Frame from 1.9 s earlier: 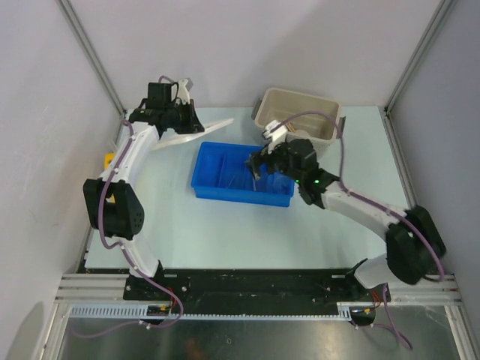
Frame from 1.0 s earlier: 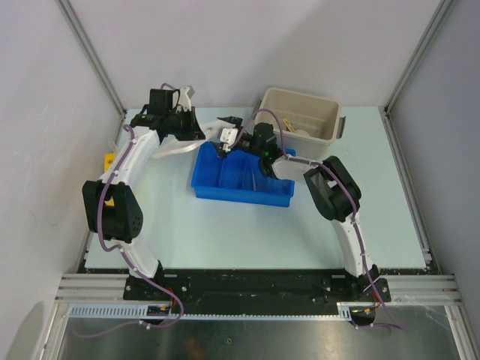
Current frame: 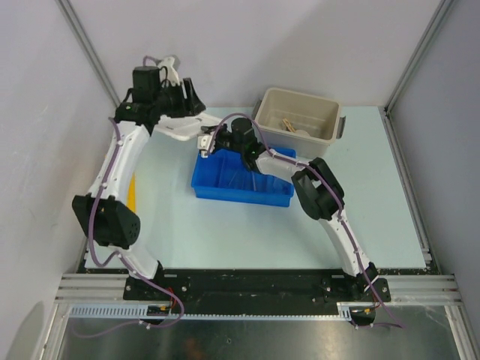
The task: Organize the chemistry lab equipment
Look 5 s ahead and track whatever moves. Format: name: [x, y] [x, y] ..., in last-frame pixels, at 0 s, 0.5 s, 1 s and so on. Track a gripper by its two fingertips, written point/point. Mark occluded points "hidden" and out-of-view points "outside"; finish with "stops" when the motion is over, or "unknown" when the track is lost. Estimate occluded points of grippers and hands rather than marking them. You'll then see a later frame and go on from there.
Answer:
white plastic lid: [187, 125] [225, 99] [262, 73] [289, 70] [300, 79] [298, 89] [297, 96] [297, 98] [297, 100] [297, 103] [297, 108]
robot's left gripper: [189, 108]/[204, 106] [162, 76]/[188, 77] [198, 97]/[220, 97] [223, 109]/[241, 109] [237, 113]/[252, 113] [241, 115]/[255, 114] [247, 119]/[258, 118] [251, 119]/[259, 118] [254, 116]/[261, 116] stops
robot's right gripper: [202, 131]/[202, 128] [222, 112]/[224, 109] [265, 79]/[268, 79] [288, 87]/[291, 89] [302, 90]/[304, 92] [296, 100]/[298, 102] [296, 107]/[297, 110] [295, 110]/[297, 113] [297, 111]/[299, 114] [294, 115]/[297, 120] [307, 113]/[318, 125]

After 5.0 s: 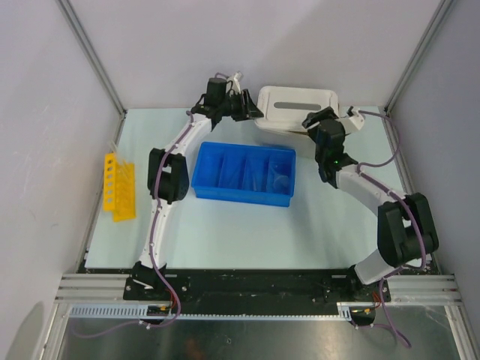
robot's right gripper: [311, 114]/[322, 126] [345, 120]/[358, 131] [340, 113]/[353, 120] [329, 118]/[341, 123] [330, 123]/[340, 126] [335, 129]/[342, 132] [336, 135]/[343, 139] [335, 129]/[352, 138] [334, 123]/[349, 133] [332, 124]/[341, 132] [331, 123]/[341, 128]

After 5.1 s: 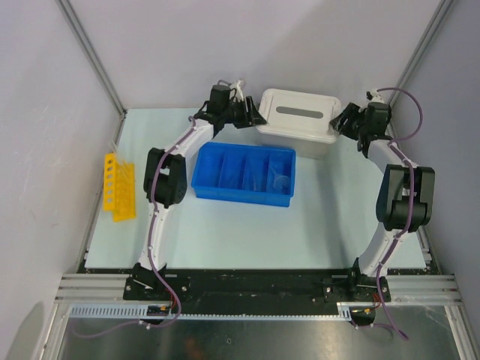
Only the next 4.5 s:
robot's left gripper: [258, 124]/[266, 123] [257, 124]/[265, 122] [257, 124]/[265, 122] [253, 126]/[268, 122] [250, 114]/[265, 111] [254, 119]/[266, 115] [257, 112]/[261, 111] [256, 113]/[265, 112] [251, 115]/[267, 114] [242, 99]/[258, 98]
robot's right gripper: [331, 123]/[341, 128] [330, 122]/[339, 125] [330, 122]/[339, 124] [329, 122]/[339, 124] [329, 122]/[339, 124] [329, 122]/[339, 124] [329, 122]/[337, 124] [327, 121]/[338, 123] [324, 122]/[345, 128] [328, 117]/[351, 125]

